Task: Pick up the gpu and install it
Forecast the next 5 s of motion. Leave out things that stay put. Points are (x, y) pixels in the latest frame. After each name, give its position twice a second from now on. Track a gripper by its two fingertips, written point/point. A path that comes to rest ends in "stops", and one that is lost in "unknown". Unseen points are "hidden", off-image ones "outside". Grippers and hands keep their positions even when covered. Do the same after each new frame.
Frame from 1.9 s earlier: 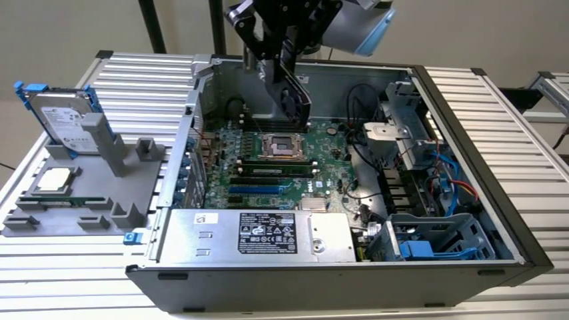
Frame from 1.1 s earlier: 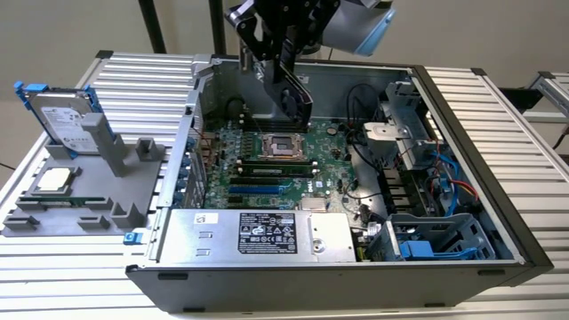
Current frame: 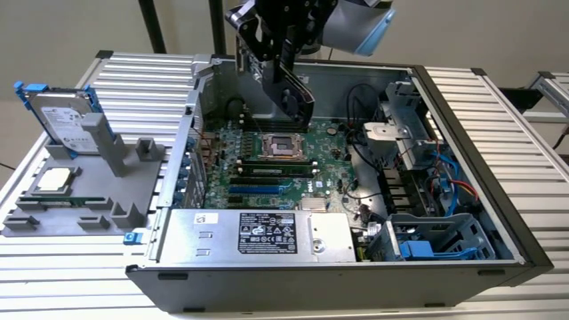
graphics card: (277, 81) (277, 81) (276, 80) (275, 79) (274, 79) (273, 79) (271, 78) (270, 78) (268, 78) stops

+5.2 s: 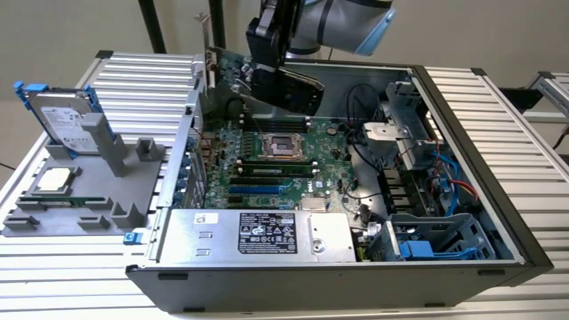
graphics card: (264, 80) (263, 81) (262, 82) (260, 84) (260, 84) (261, 84) (263, 85) (266, 88) (269, 90) (272, 92) (275, 94)
gripper: (272, 80)/(272, 80) (272, 80)/(272, 80) (271, 81)/(271, 81) (271, 81)/(271, 81) (271, 81)/(271, 81) (271, 82)/(271, 82) (273, 83)/(273, 83) (276, 85)/(276, 85) (279, 87)/(279, 87) (282, 89)/(282, 89) (285, 91)/(285, 91)

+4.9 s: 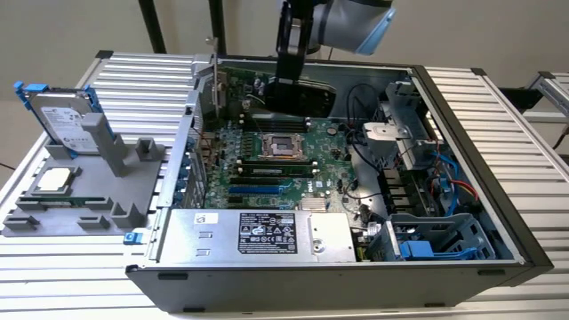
graphics card: (275, 93) (276, 96) (277, 98) (278, 100) (278, 102) (278, 103) (278, 104) (277, 106) stops
gripper: (285, 91)/(285, 91) (287, 93)/(287, 93) (288, 96)/(288, 96) (289, 99)/(289, 99) (289, 99)/(289, 99) (288, 101)/(288, 101) (288, 102)/(288, 102) (288, 104)/(288, 104) stops

